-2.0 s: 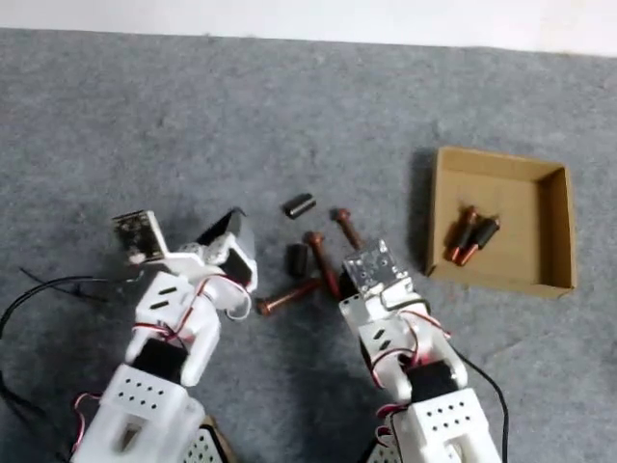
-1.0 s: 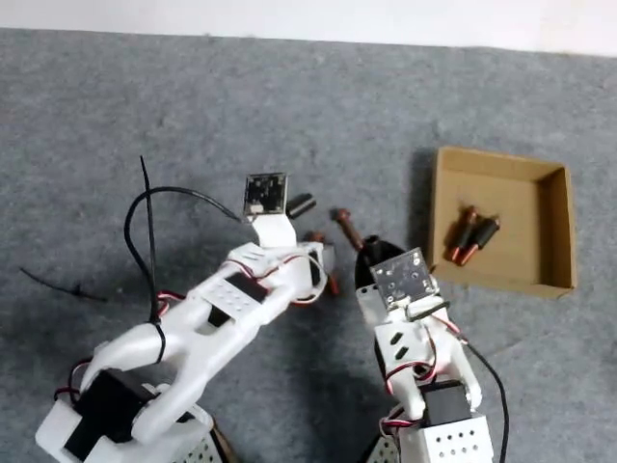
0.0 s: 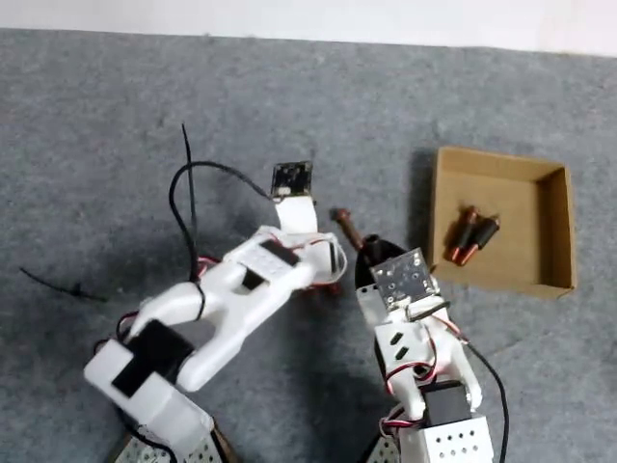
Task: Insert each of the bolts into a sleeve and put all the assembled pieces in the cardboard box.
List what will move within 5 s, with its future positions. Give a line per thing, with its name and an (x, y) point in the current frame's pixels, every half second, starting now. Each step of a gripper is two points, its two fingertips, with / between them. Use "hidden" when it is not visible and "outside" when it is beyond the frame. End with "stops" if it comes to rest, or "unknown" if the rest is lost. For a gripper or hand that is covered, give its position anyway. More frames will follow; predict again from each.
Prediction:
copper bolt: (324, 263) (324, 263) (321, 262) (317, 262) (306, 260) (281, 234) (252, 210) (252, 210) (270, 223) (281, 232) (291, 241)
copper bolt: (288, 296) (286, 296) (280, 294) (276, 292) stops
black sleeve: (374, 250) (374, 250) (374, 250) (374, 250) (370, 249) (350, 250) (323, 262) (307, 271) (305, 273) (308, 274) (312, 269)
left gripper: (301, 267)/(334, 260) (299, 265)/(333, 258) (304, 259)/(327, 254) (306, 253)/(321, 251) (296, 247)/(311, 243) (271, 218)/(286, 214) (239, 198)/(254, 191) (238, 197)/(254, 190) (256, 208)/(273, 202) (267, 218)/(283, 212) (275, 228)/(292, 221)
right gripper: (362, 250)/(383, 242) (362, 250)/(383, 242) (362, 250)/(383, 242) (362, 250)/(383, 242) (359, 249)/(379, 240) (338, 249)/(358, 239) (311, 263)/(329, 250) (295, 273)/(311, 258) (292, 276)/(309, 259) (294, 276)/(311, 259) (299, 272)/(317, 255)

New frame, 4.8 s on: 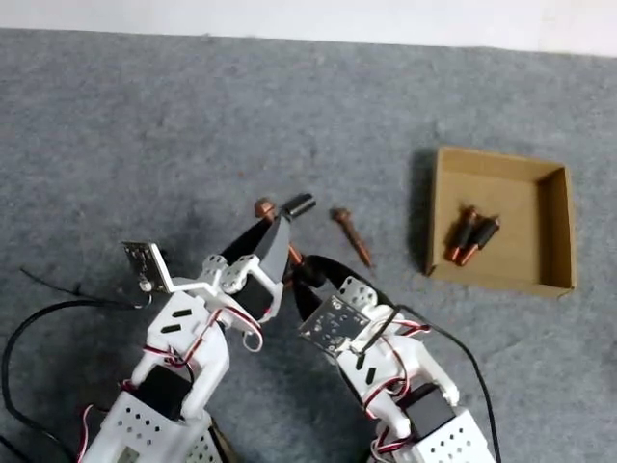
copper bolt: (281, 232) (306, 254) (323, 257) (372, 250) (426, 226) (457, 221) (470, 221) (470, 225) (447, 236) stops
black sleeve: (309, 272) (316, 264) (326, 260) (367, 243) (426, 219) (457, 212) (472, 213) (488, 210) hidden (446, 234) (446, 234)
left gripper: (267, 218)/(283, 212) (287, 242)/(305, 234) (284, 238)/(310, 231) (251, 222)/(288, 210) (210, 206)/(244, 188) (212, 206)/(248, 190) (212, 206)/(248, 190) (212, 206)/(249, 190) (202, 205)/(238, 187) (156, 205)/(185, 179) (132, 206)/(157, 175)
right gripper: (296, 274)/(313, 258) (305, 269)/(322, 251) (313, 266)/(331, 247) (353, 244)/(374, 229) (412, 209)/(437, 208) (443, 200)/(468, 203) (459, 203)/(483, 209) (464, 207)/(490, 215) (411, 218)/(447, 219) (346, 246)/(379, 235) (315, 246)/(344, 237)

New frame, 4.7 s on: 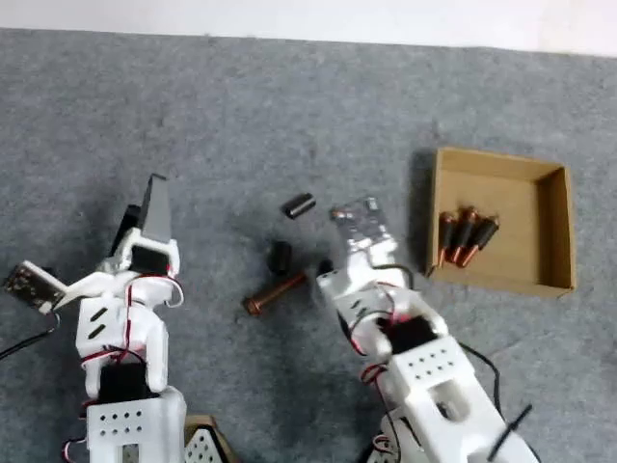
black sleeve: (299, 205) hidden hidden hidden hidden hidden hidden hidden (345, 209) (371, 219) (384, 228)
left gripper: (133, 206)/(158, 176) (131, 206)/(156, 175) (130, 206)/(154, 175) (129, 206)/(153, 175) (129, 206)/(153, 175) (130, 206)/(154, 175) (132, 205)/(156, 175) (137, 205)/(162, 175) (145, 205)/(171, 176) (171, 209)/(202, 186) (220, 237)/(261, 224)
right gripper: (324, 262)/(354, 246) (309, 235)/(337, 231) (293, 207)/(320, 217) (289, 196)/(313, 212) (290, 197)/(310, 216) (292, 199)/(306, 223) (301, 202)/(316, 220) (317, 204)/(336, 213) (334, 208)/(357, 212) (358, 218)/(383, 220) (373, 227)/(397, 229)

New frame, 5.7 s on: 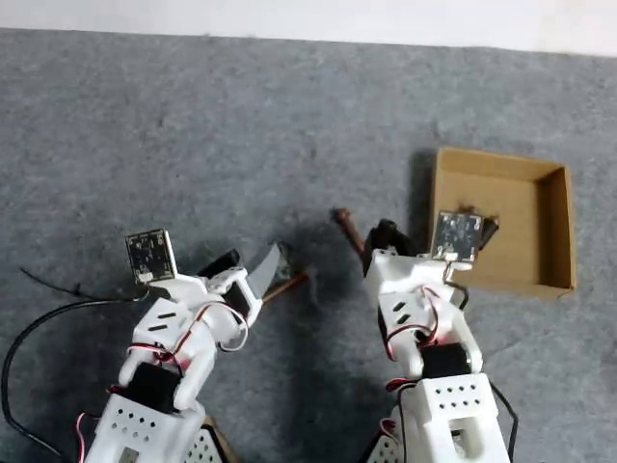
copper bolt: (276, 292) (276, 292) (276, 292) (276, 292) (276, 292) (276, 292) (276, 292) (264, 289) (236, 281) (208, 261) (211, 230)
black sleeve: (385, 234) (385, 239) (384, 240) (384, 240) (384, 243) (384, 244) (384, 244) (383, 245) (382, 248) stops
left gripper: (235, 253)/(280, 243) (235, 253)/(280, 243) (235, 252)/(278, 242) (231, 282)/(271, 276) (239, 291)/(272, 305) (247, 290)/(273, 315) (250, 291)/(271, 315) (241, 287)/(255, 309) (214, 275)/(220, 294) (187, 254)/(187, 271) (185, 216)/(199, 229)
right gripper: (373, 232)/(397, 235) (372, 237)/(396, 239) (372, 238)/(396, 239) (372, 238)/(396, 239) (372, 241)/(396, 242) (372, 242)/(395, 243) (372, 242)/(395, 243) (372, 243)/(395, 244) (371, 246)/(394, 246) stops

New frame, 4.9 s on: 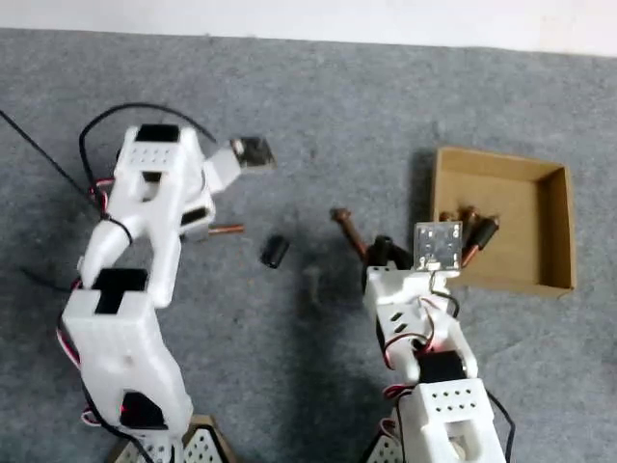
copper bolt: (211, 230) (211, 230) (211, 230) (211, 230) (210, 232) (219, 230) (240, 223) (246, 229) (252, 235) (272, 250) (289, 264)
black sleeve: (382, 251) (382, 251) (382, 251) (382, 251) (382, 251) (374, 254) (351, 263) (326, 272) (301, 282) (301, 279) (300, 276)
left gripper: (187, 217)/(195, 238) (175, 210)/(218, 191) (189, 233)/(222, 200) (196, 246)/(223, 205) (195, 242)/(213, 213) (205, 229)/(215, 217) (226, 216)/(238, 207) (232, 221)/(245, 212) (237, 227)/(253, 217) (256, 239)/(272, 231) (270, 250)/(292, 246)
right gripper: (370, 249)/(393, 248) (370, 249)/(393, 248) (370, 249)/(393, 248) (370, 250)/(393, 248) (370, 250)/(393, 248) (362, 254)/(384, 251) (339, 265)/(360, 258) (314, 275)/(334, 264) (289, 286)/(307, 270) (289, 283)/(307, 263) (288, 281)/(307, 258)

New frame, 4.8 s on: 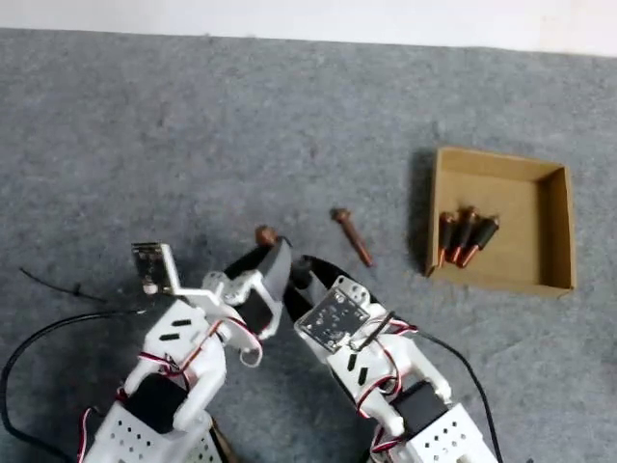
copper bolt: (284, 258) (297, 271) (368, 252) (439, 232) hidden hidden hidden (498, 246) stops
black sleeve: (301, 277) (300, 276) (369, 251) (439, 226) hidden hidden hidden (502, 237) stops
left gripper: (267, 247)/(284, 239) (275, 256)/(303, 257) (238, 236)/(265, 224) (201, 216)/(227, 191) (200, 214)/(226, 190) (200, 212)/(225, 190) (200, 210)/(225, 189) (163, 204)/(186, 179) (119, 209)/(138, 179) (115, 209)/(132, 179) (115, 209)/(132, 179)
right gripper: (288, 282)/(307, 258) (288, 281)/(308, 258) (357, 247)/(379, 237) (426, 214)/(451, 216) (447, 221)/(473, 224) (469, 227)/(494, 232) (490, 233)/(516, 240) (368, 229)/(405, 224) (271, 254)/(303, 250) (254, 251)/(290, 257) (261, 247)/(289, 254)

